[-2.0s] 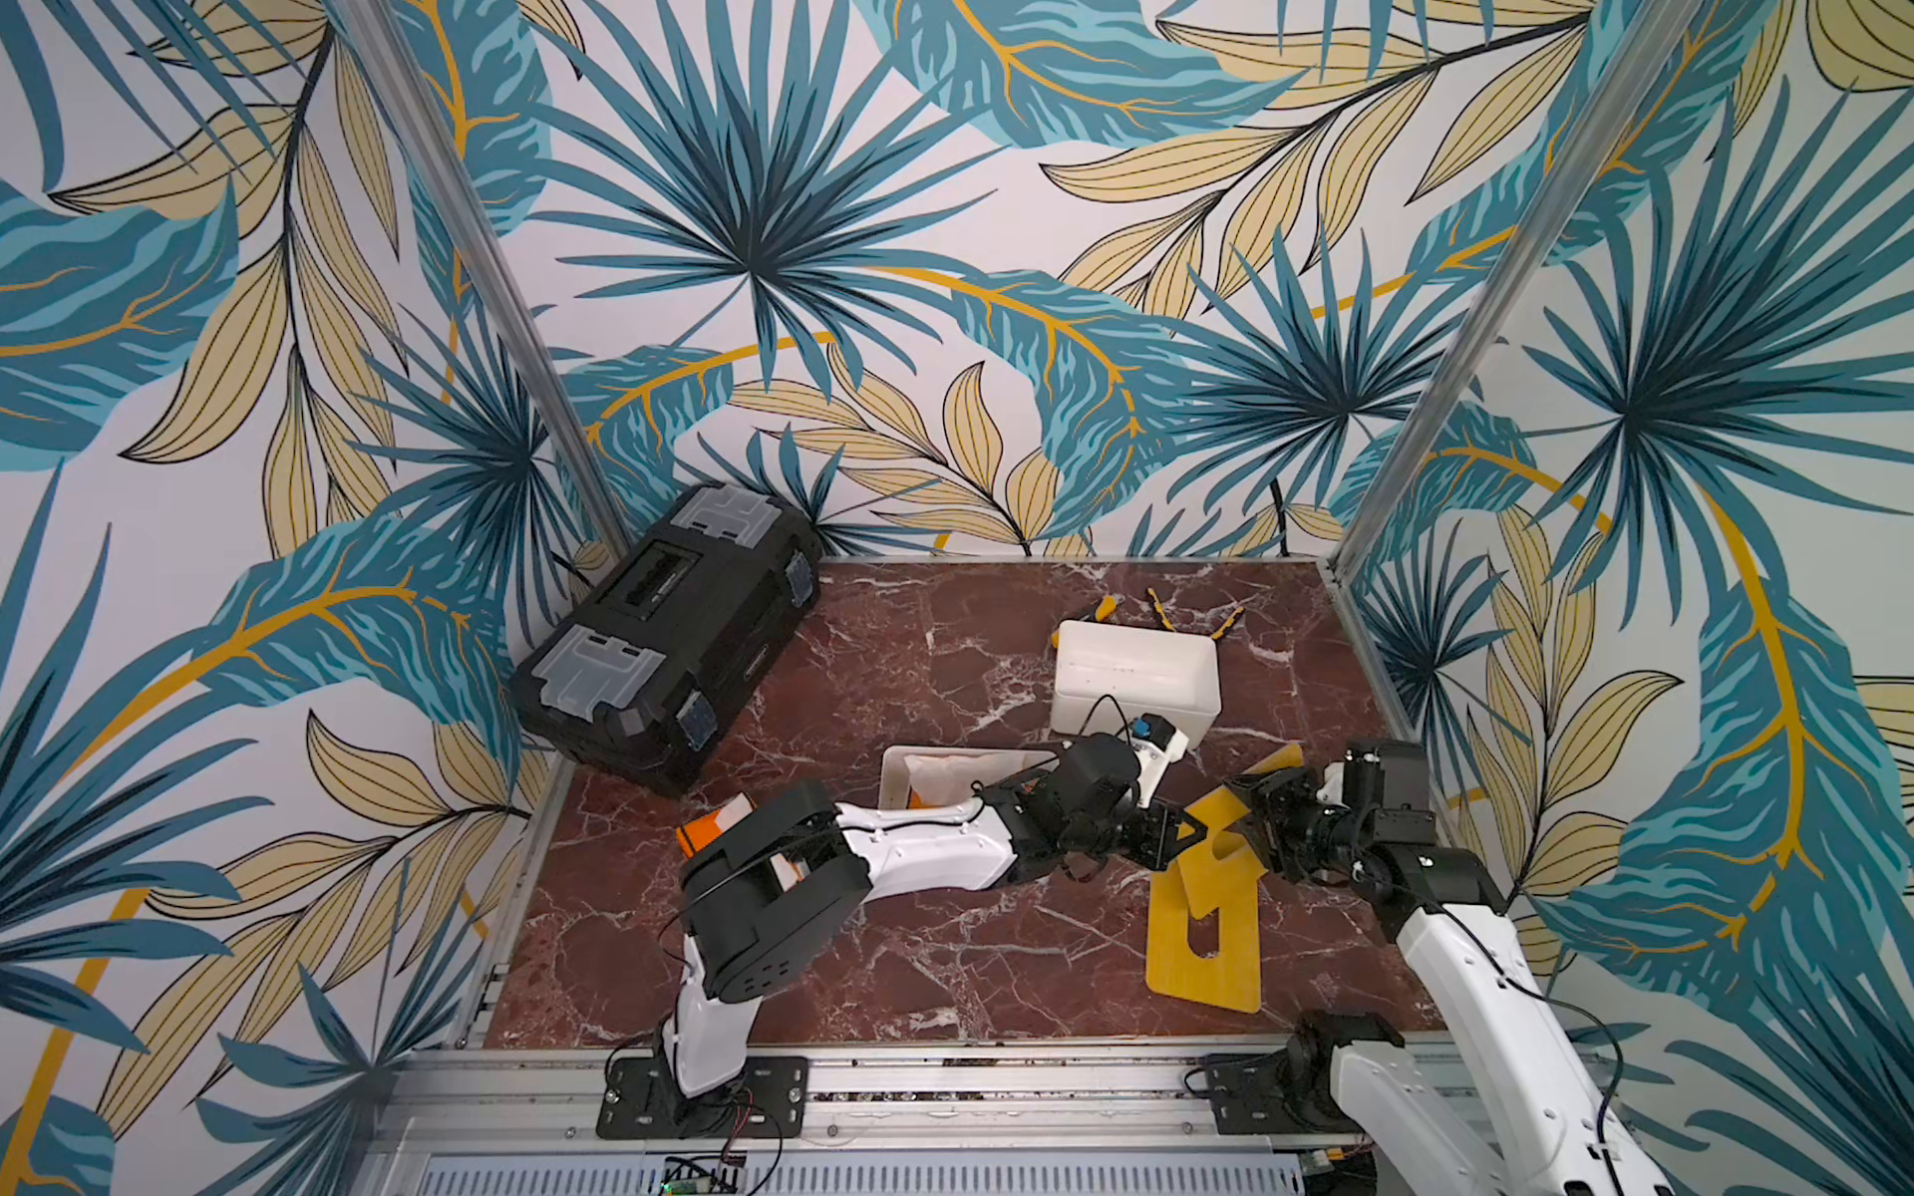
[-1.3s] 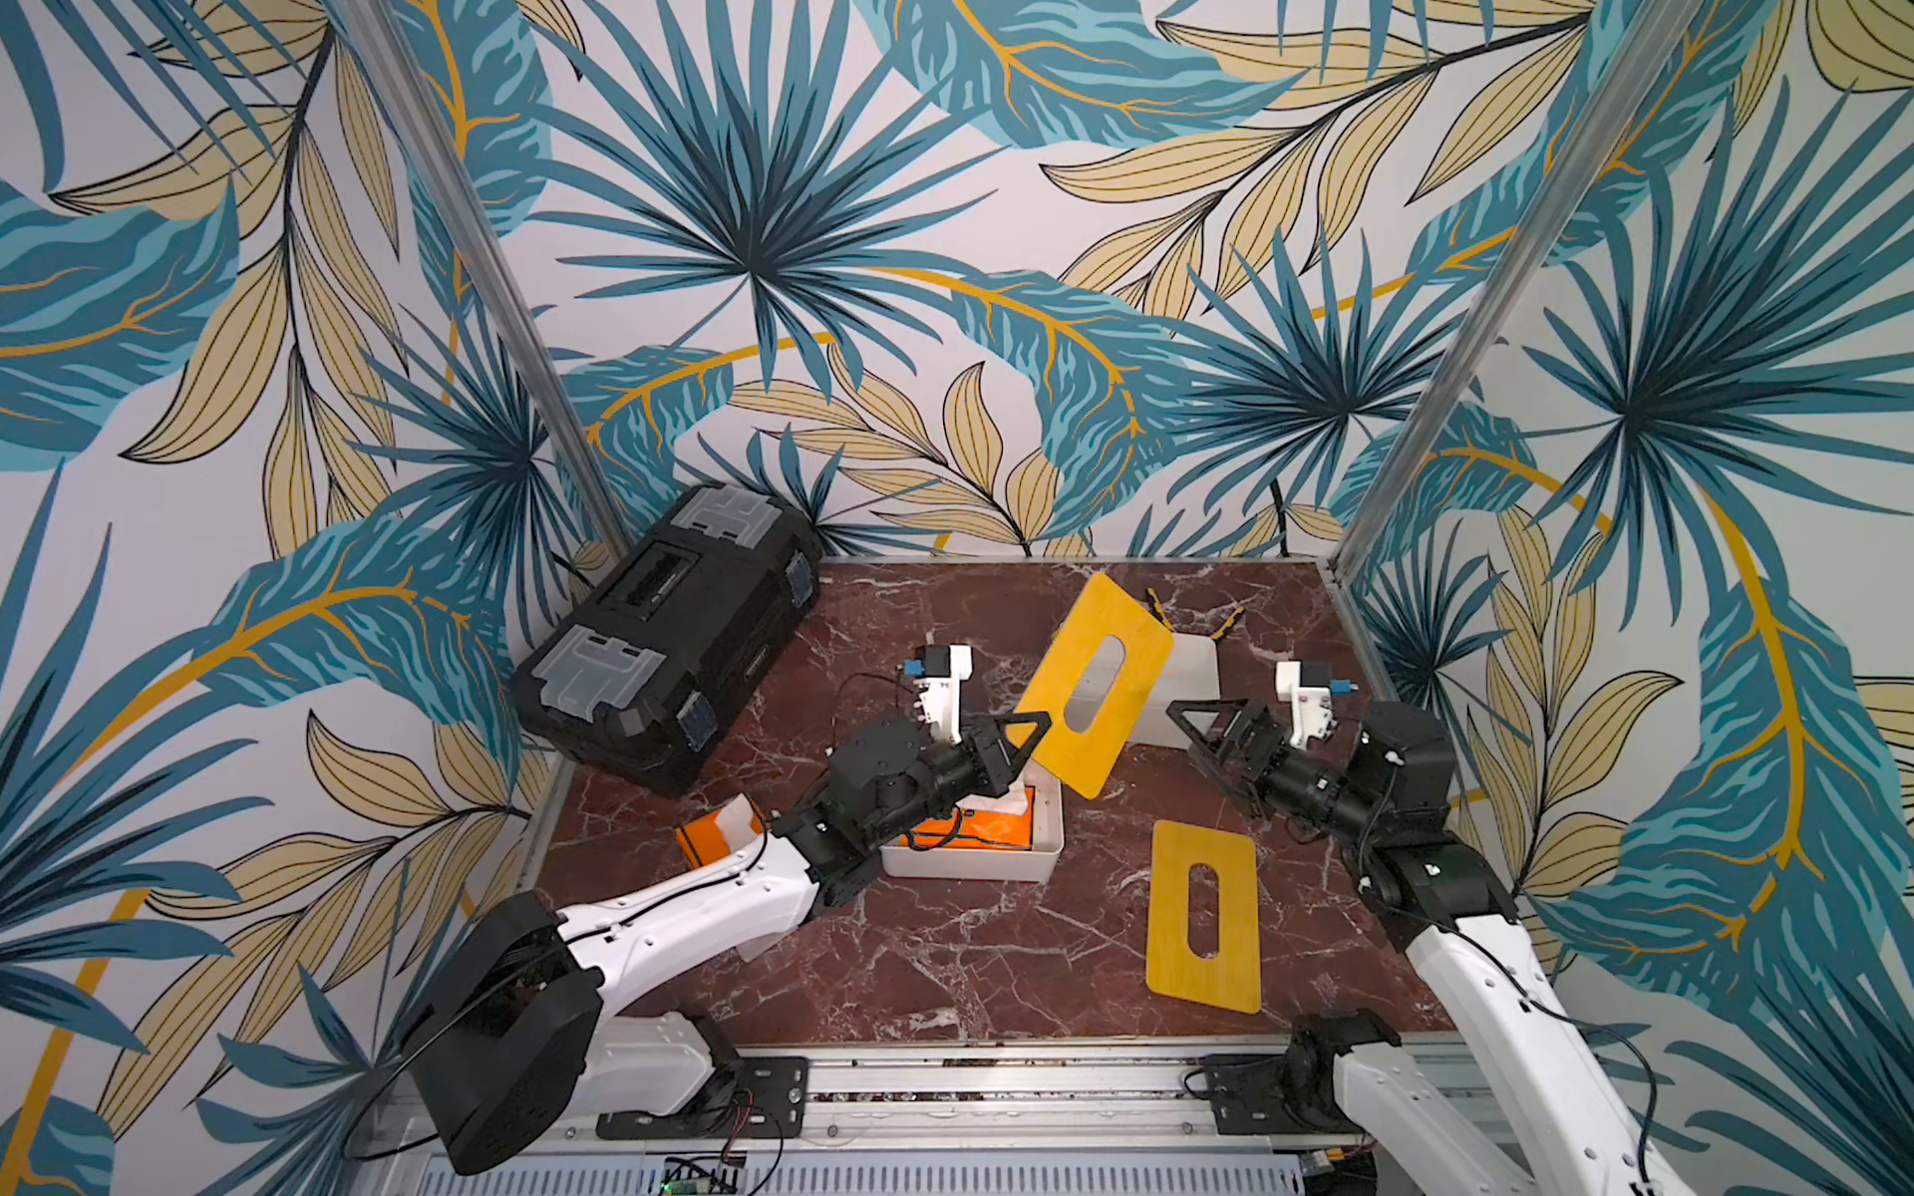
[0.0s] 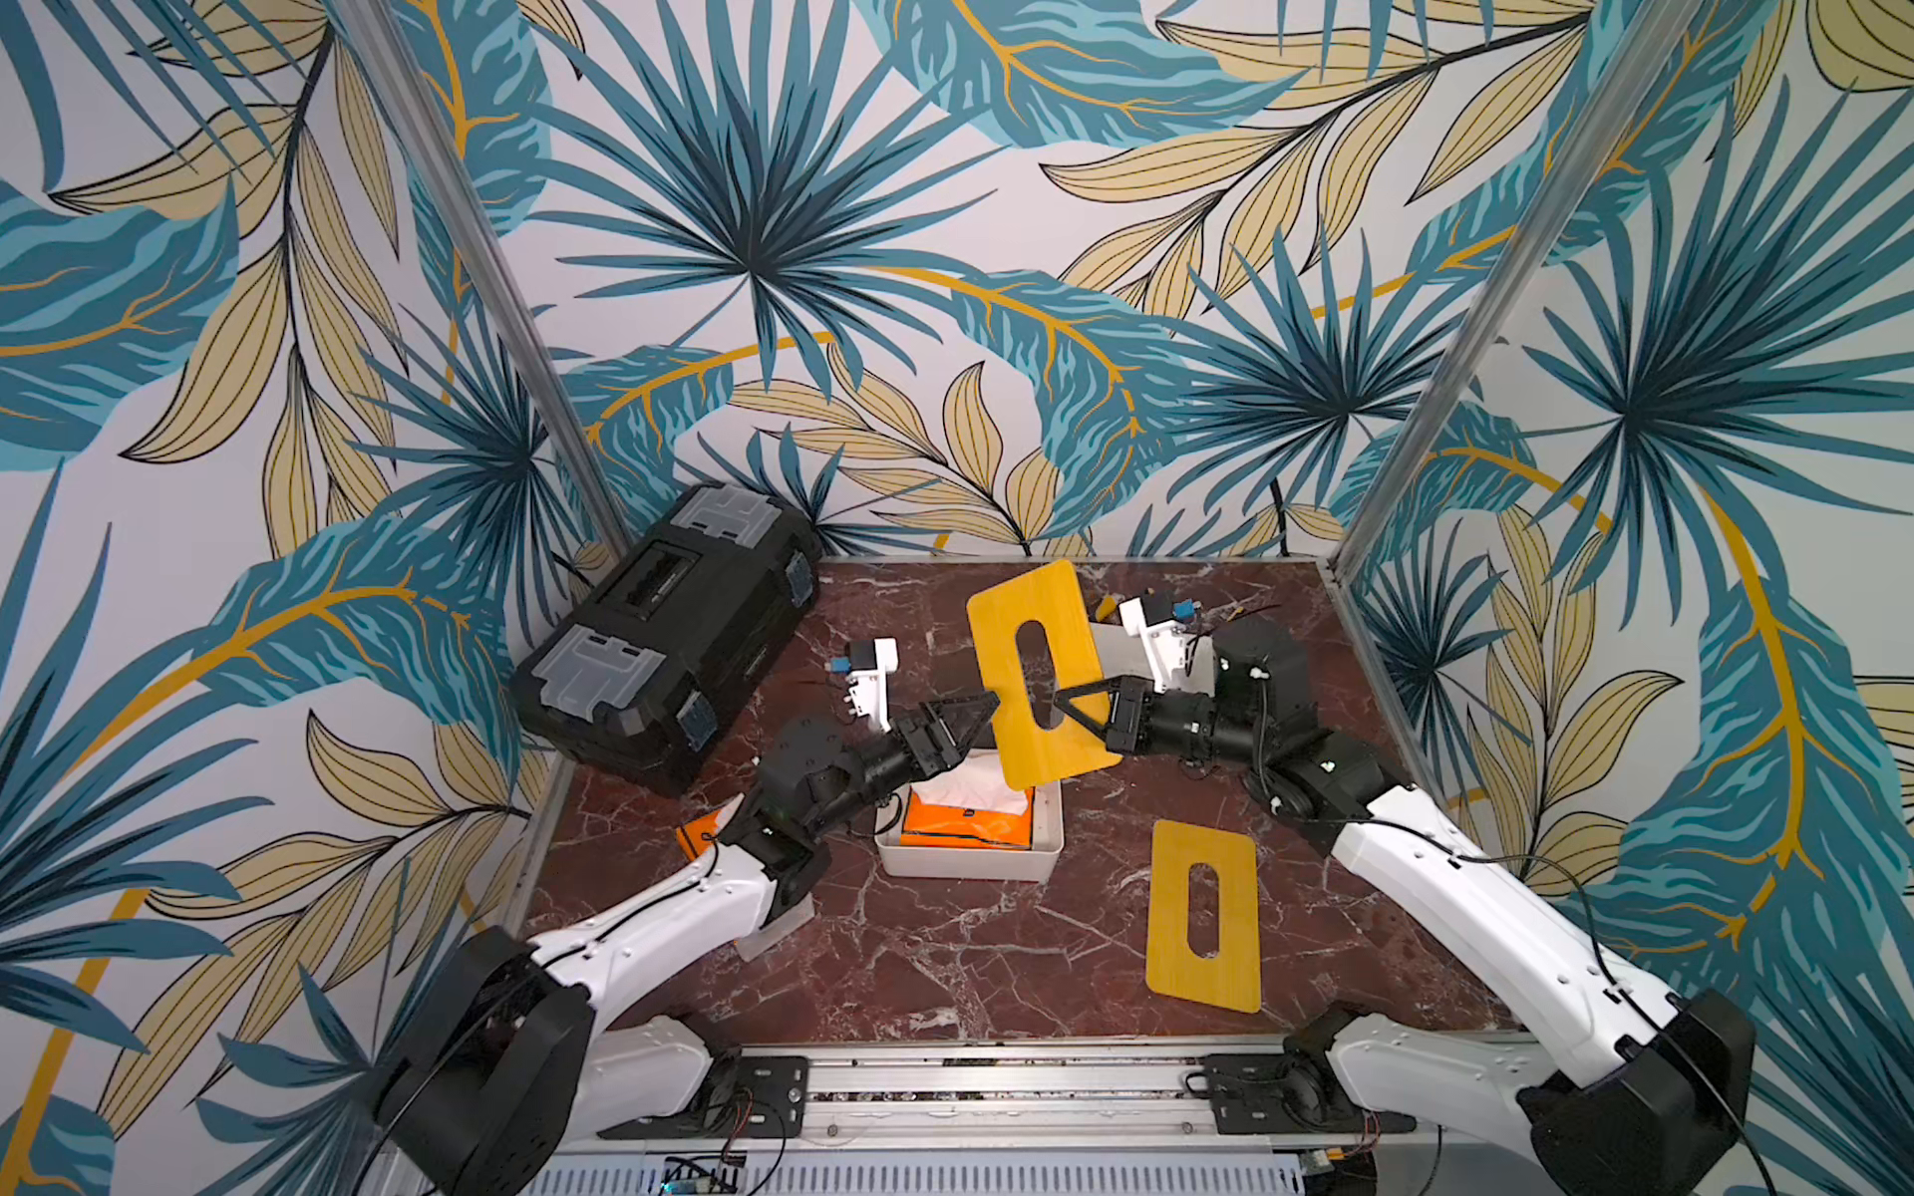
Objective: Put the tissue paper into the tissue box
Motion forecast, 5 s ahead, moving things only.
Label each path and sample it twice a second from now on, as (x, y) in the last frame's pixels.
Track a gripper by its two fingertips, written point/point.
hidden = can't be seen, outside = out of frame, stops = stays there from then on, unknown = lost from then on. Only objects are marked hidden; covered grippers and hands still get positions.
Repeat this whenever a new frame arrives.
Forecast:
yellow slotted lid: (1041, 673) (1031, 742) (1022, 790) (1014, 807) (1012, 811) (1014, 807) (990, 765) (990, 762) (980, 764) stops
robot's left gripper: (970, 708)/(996, 699) (906, 687)/(971, 728) (911, 730)/(972, 770) (935, 749)/(977, 781) (940, 756)/(971, 779) (934, 758)/(967, 776) (914, 735)/(947, 744) (916, 740)/(948, 746) (906, 756)/(940, 758) (881, 747)/(919, 748) (846, 735)/(918, 744)
robot's right gripper: (1058, 699)/(1060, 699) (1060, 776)/(1061, 774) (1043, 804)/(1044, 803) (1032, 817)/(1033, 817) (1030, 822)/(1032, 822) (1012, 788)/(1034, 783) (1013, 747)/(1045, 746) (1027, 764)/(1053, 769) (1035, 777)/(1038, 779) (1019, 760)/(1020, 760) (1017, 763)/(1019, 764)

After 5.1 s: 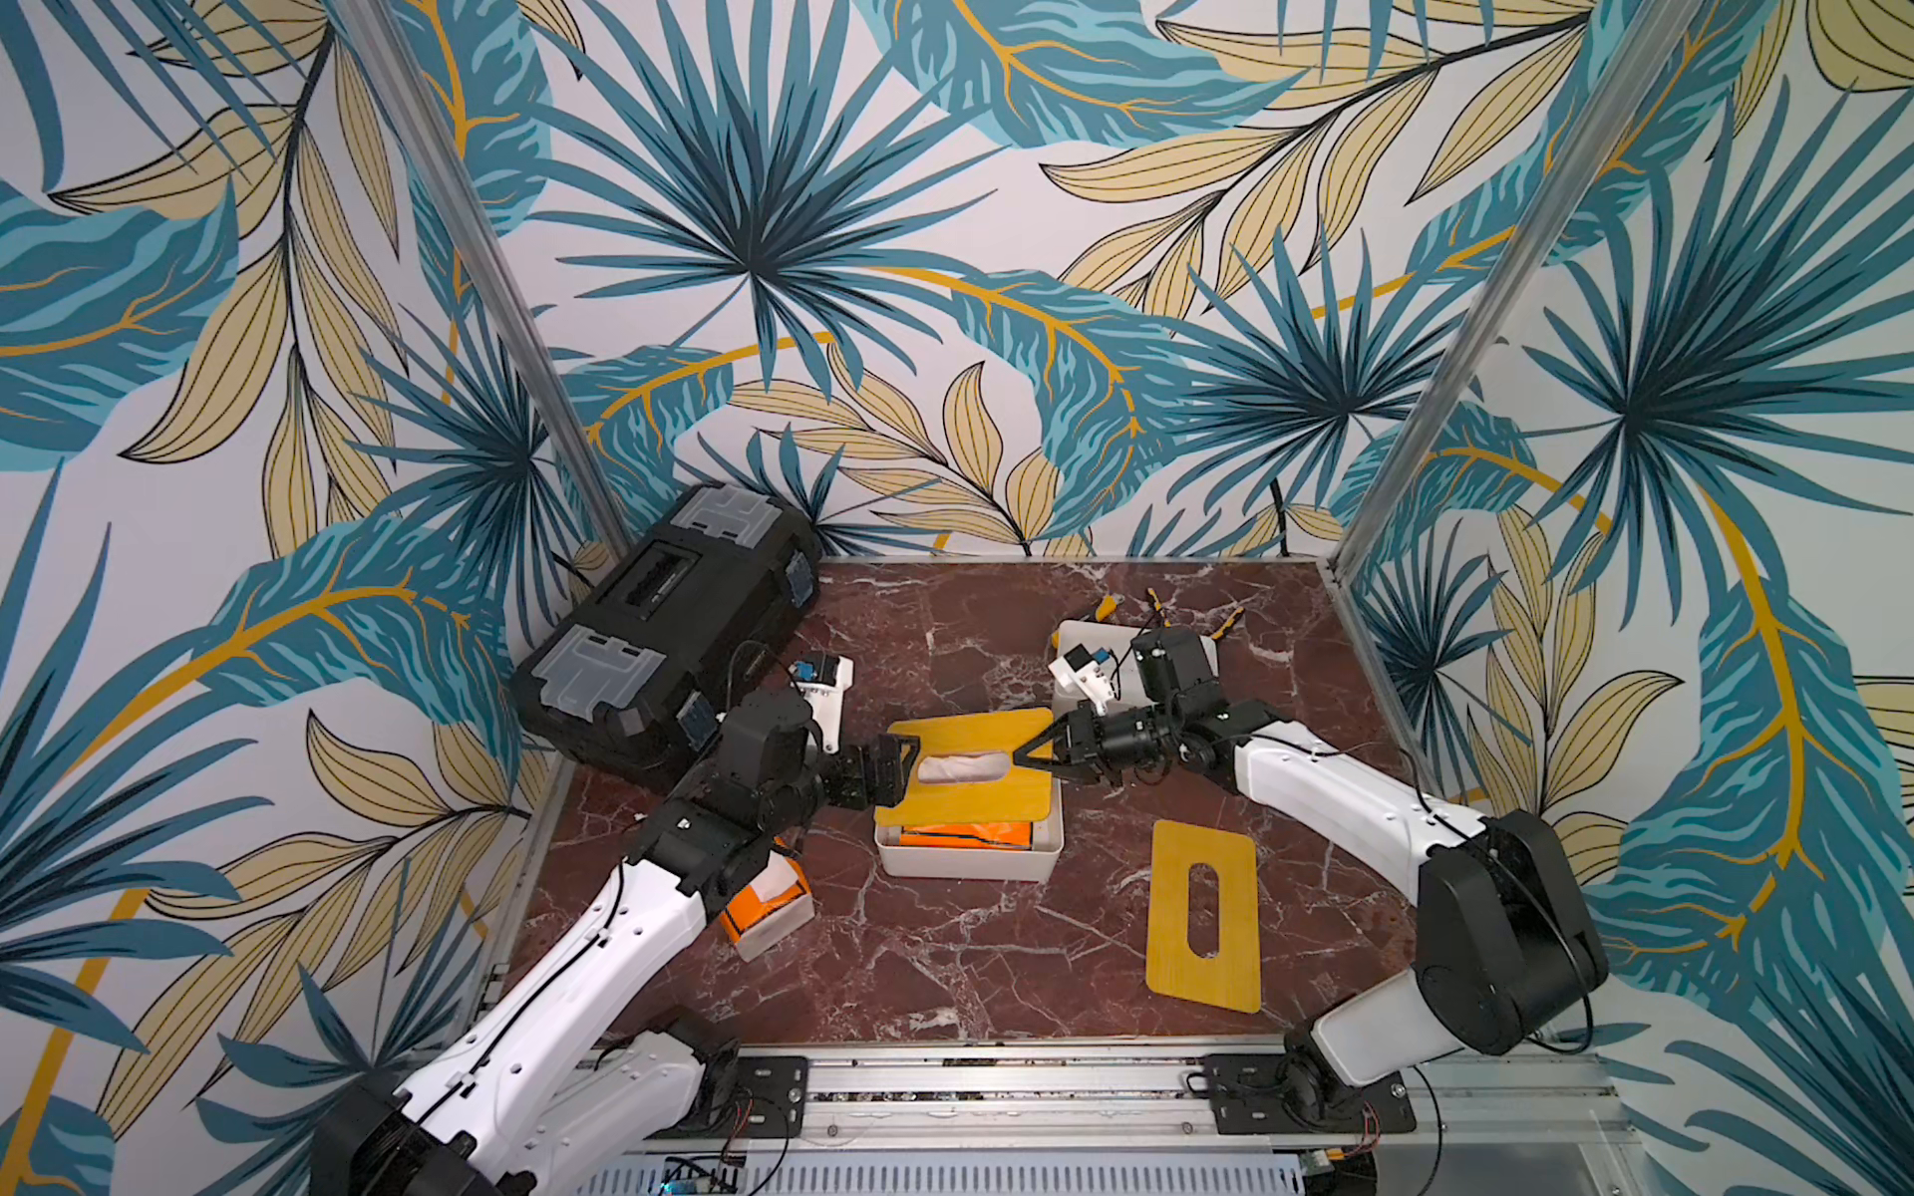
robot's left gripper: (845, 735)/(918, 744) (850, 742)/(922, 750) (854, 745)/(925, 752) (853, 748)/(923, 753) (860, 751)/(929, 756) (863, 754)/(931, 760) (861, 756)/(928, 760) (870, 768)/(934, 770) stops

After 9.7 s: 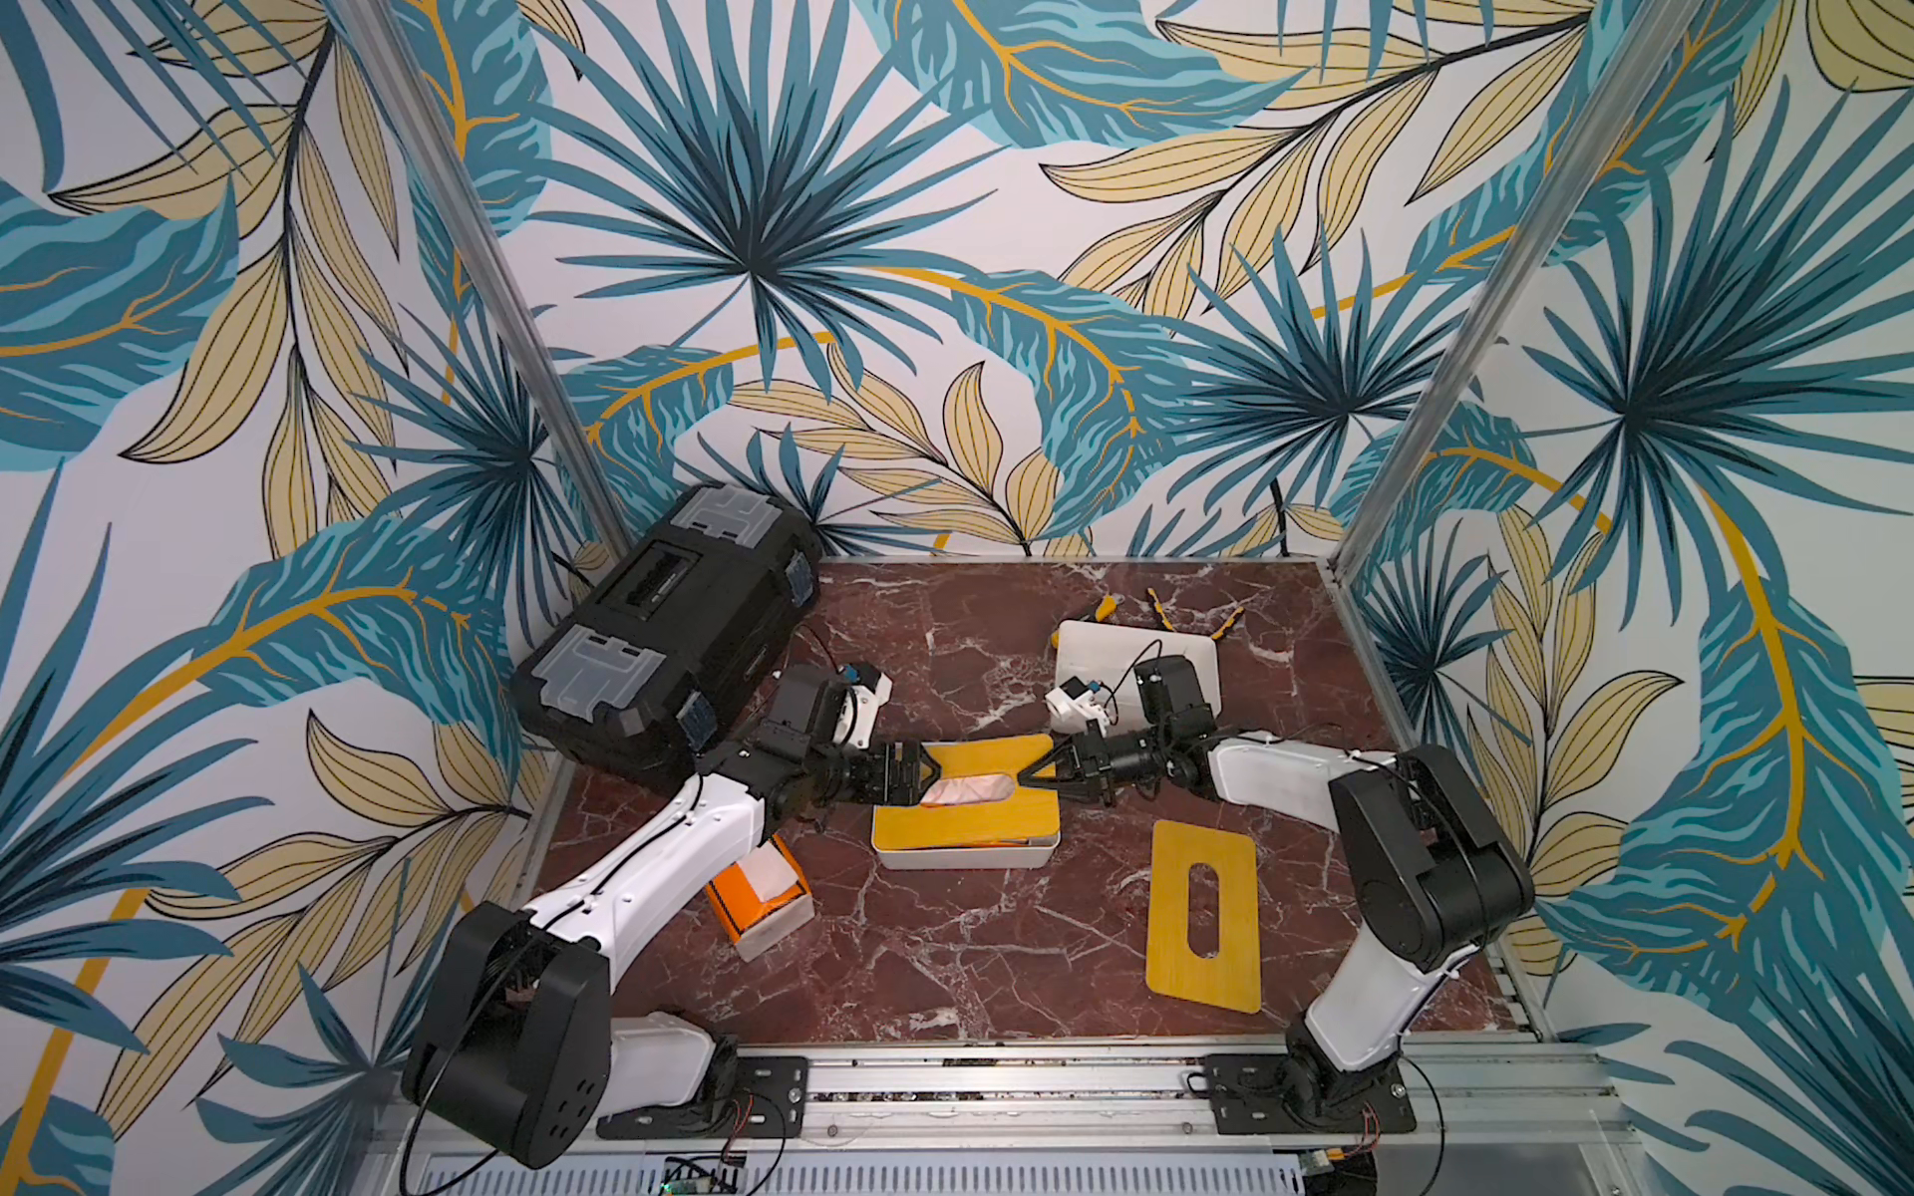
robot's left gripper: (879, 769)/(940, 772) (877, 764)/(940, 768) (877, 765)/(940, 768) (875, 764)/(939, 768) (875, 765)/(938, 770) (859, 773)/(926, 778) (851, 790)/(918, 793) stops

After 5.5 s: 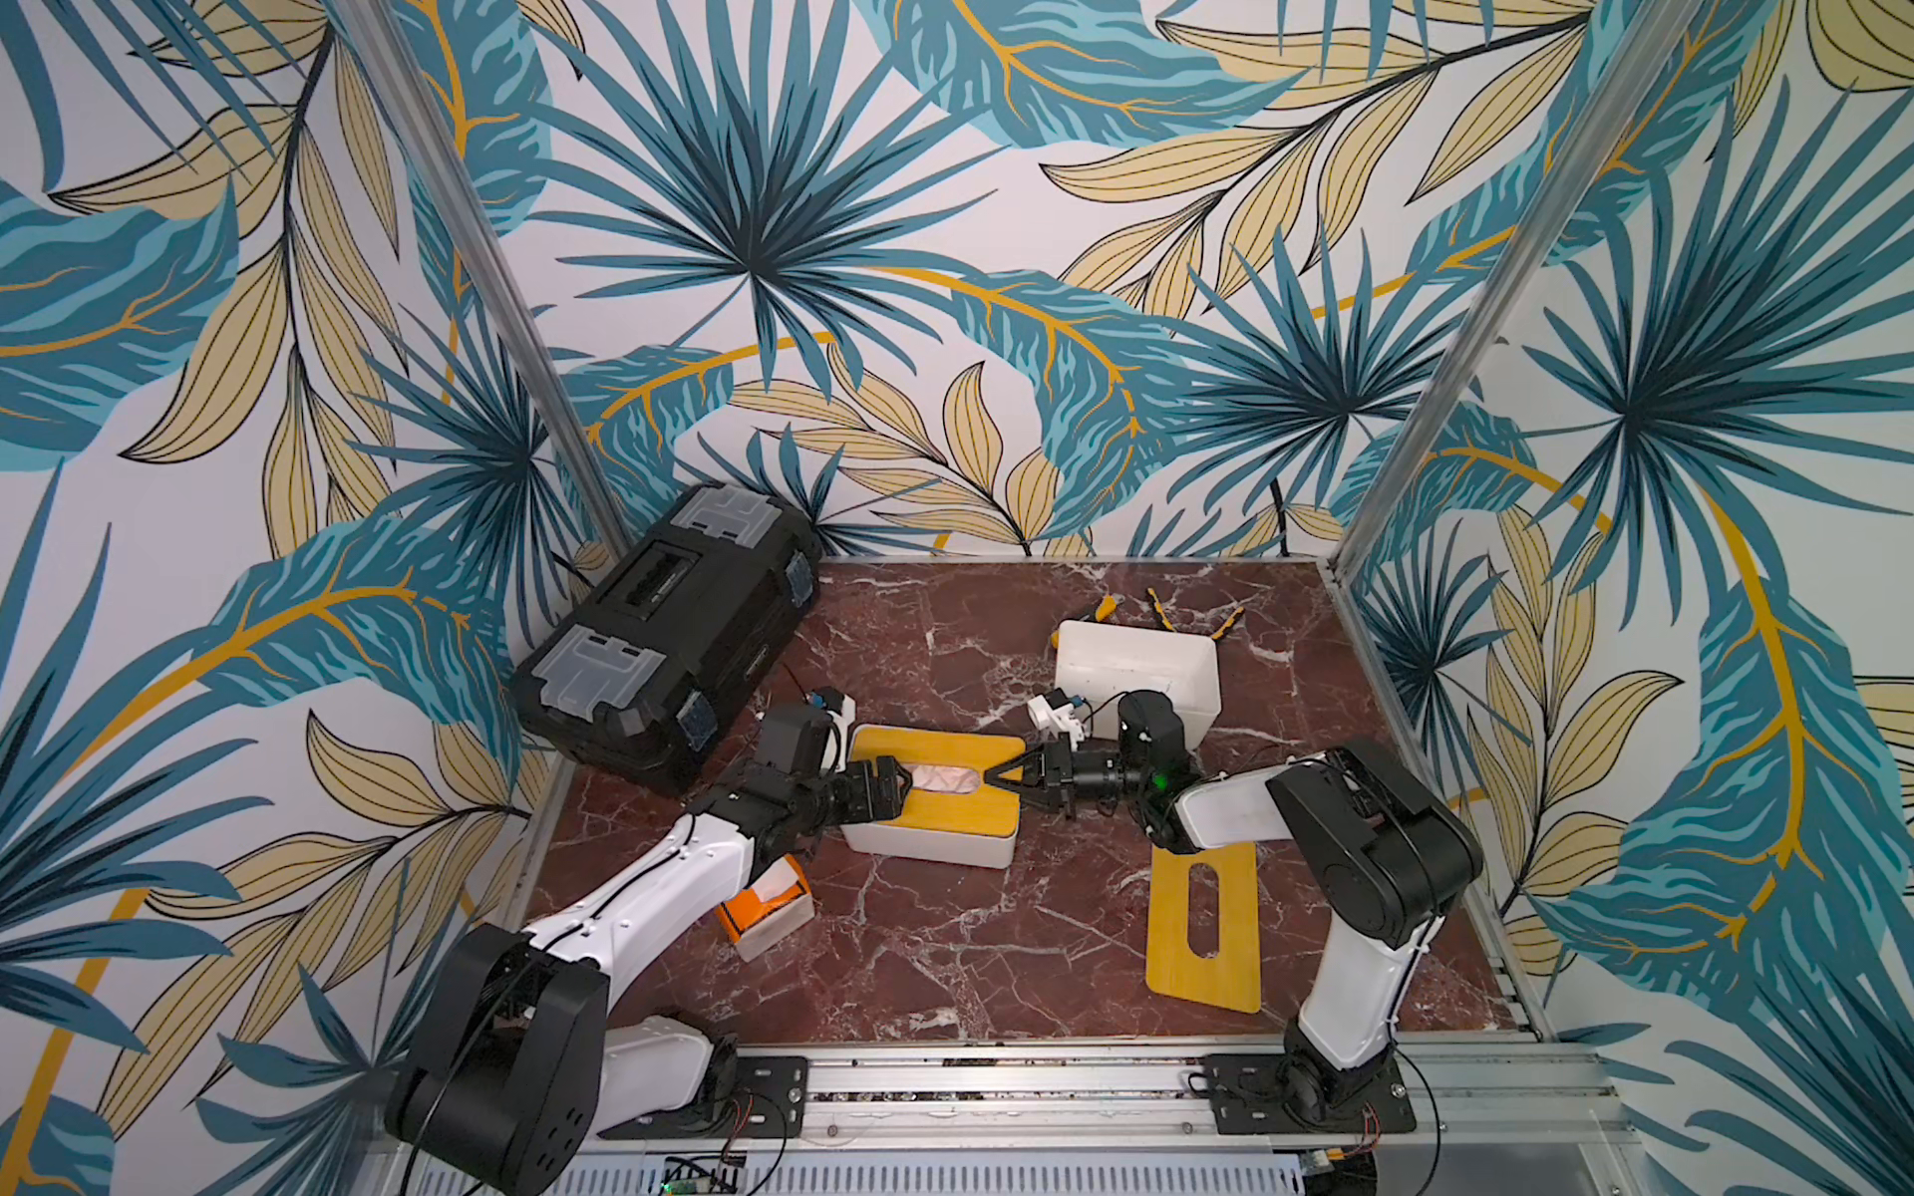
robot's left gripper: (851, 787)/(912, 781) (848, 782)/(900, 776) (844, 774)/(885, 771) (844, 774)/(884, 771) (845, 773)/(885, 772) (846, 773)/(887, 773) (846, 774)/(887, 774) (845, 776)/(886, 776) (835, 775)/(878, 773) stops
robot's right gripper: (985, 780)/(985, 782) (982, 781)/(982, 783) (976, 780)/(977, 782) (973, 778)/(975, 784) (980, 782)/(986, 791) (1015, 782)/(1024, 792) (1022, 796)/(1039, 809) (998, 788)/(1016, 800) (984, 776)/(1001, 786) (962, 755)/(987, 760) (956, 740)/(987, 740)

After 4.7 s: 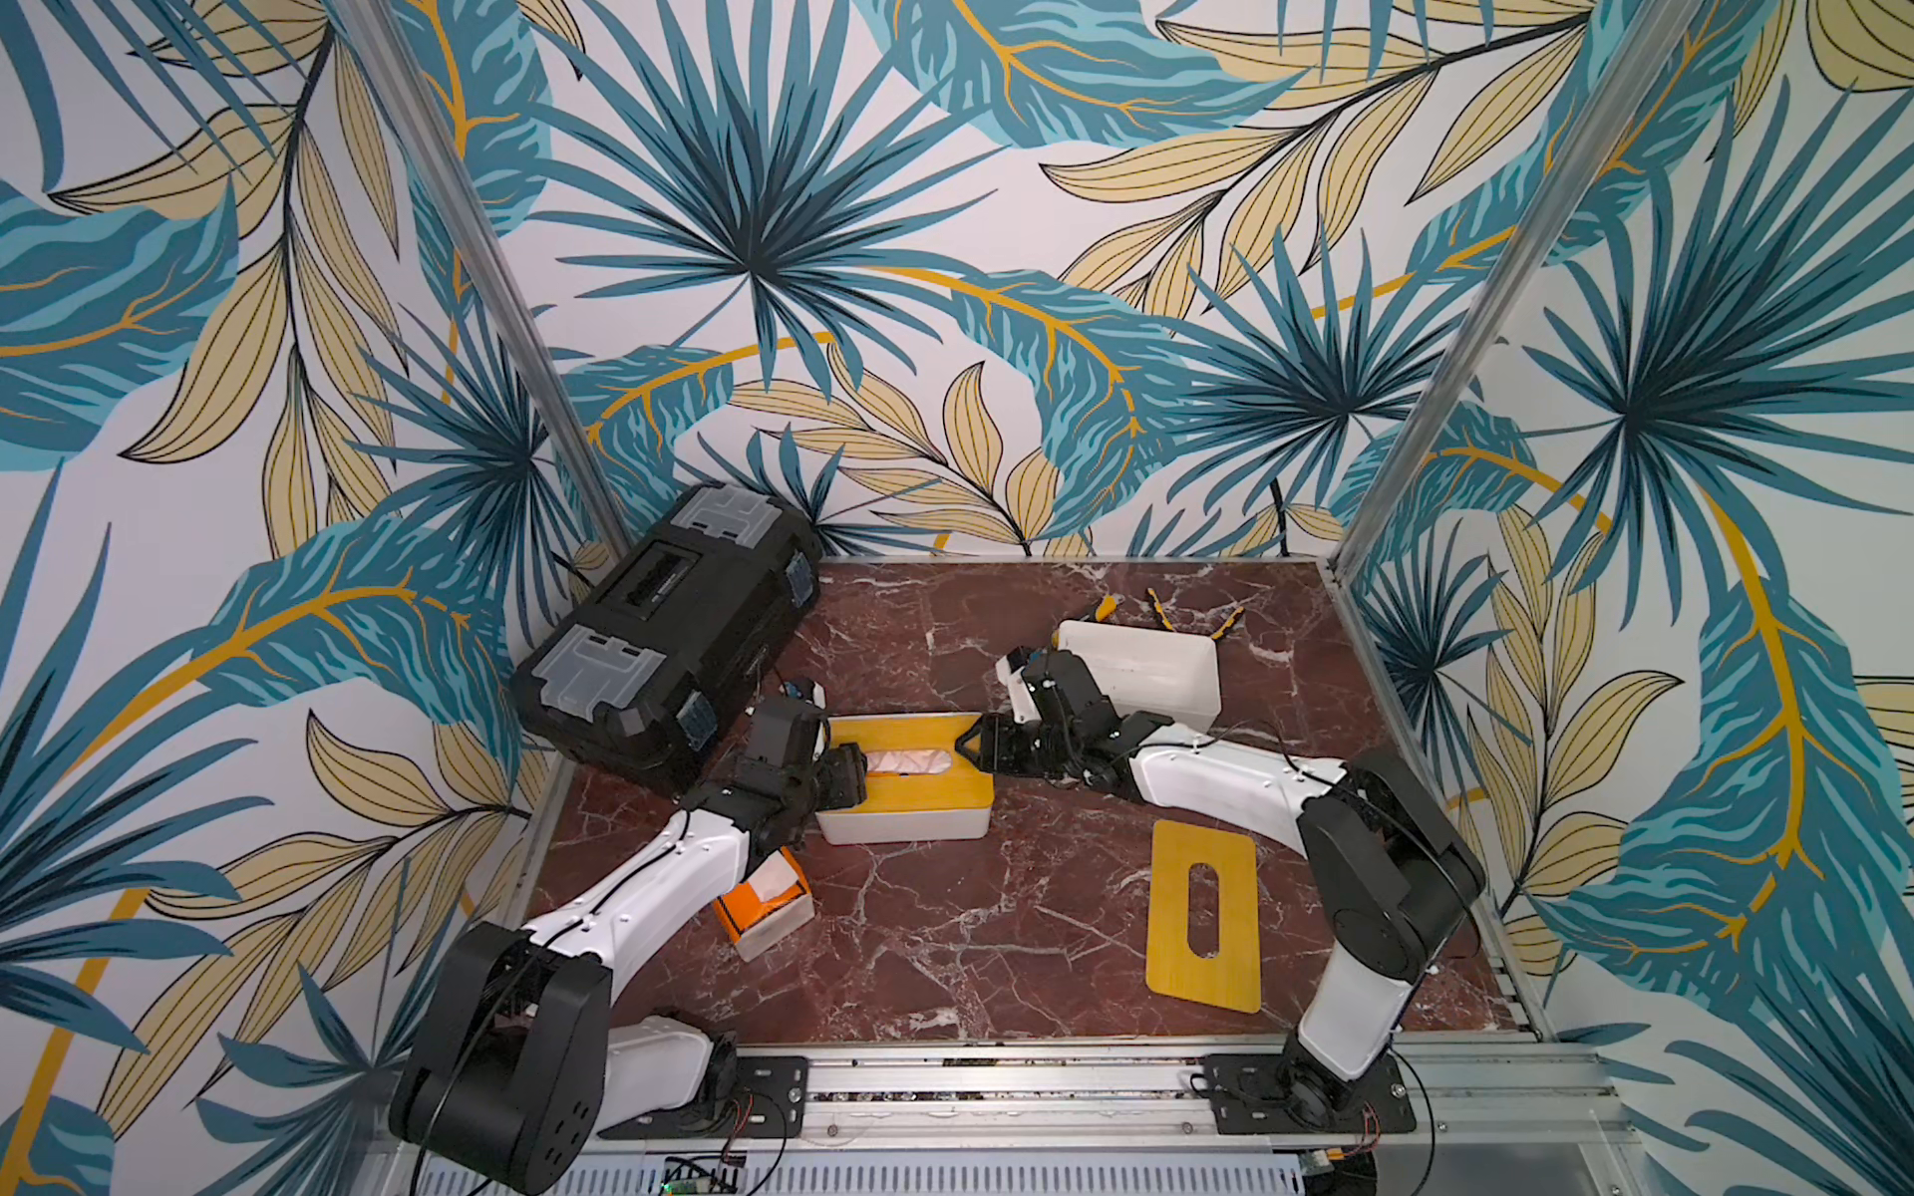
yellow slotted lid: (906, 762) (918, 762) (947, 780) (966, 792) (953, 786) (943, 778) (945, 776) (946, 776) (925, 772) stops
white tissue box: (906, 777) (918, 777) (946, 794) (963, 804) (950, 802) (940, 796) (942, 794) (945, 794) (925, 790) stops
orange pack of tissue paper: (906, 771) (918, 771) (946, 789) (963, 801) (952, 797) (941, 790) (942, 788) (945, 788) (925, 784) stops
robot's left gripper: (826, 770)/(869, 764) (836, 770)/(878, 766) (872, 777)/(911, 779) (873, 777)/(912, 779) (872, 774)/(913, 777) (860, 768)/(906, 769) (854, 771)/(904, 772) (864, 764)/(918, 769) (869, 758)/(923, 763) (843, 731)/(908, 741) (874, 754)/(932, 766)
robot's right gripper: (959, 749)/(987, 752) (967, 745)/(1000, 744) (1008, 783)/(1052, 775) (1019, 810)/(1061, 806) (1026, 811)/(1041, 811) (1016, 796)/(1025, 796) (1003, 784)/(1030, 783) (1031, 781)/(1056, 777) (1006, 760)/(1007, 759) (1002, 757)/(1023, 754) (1014, 751)/(1039, 746)

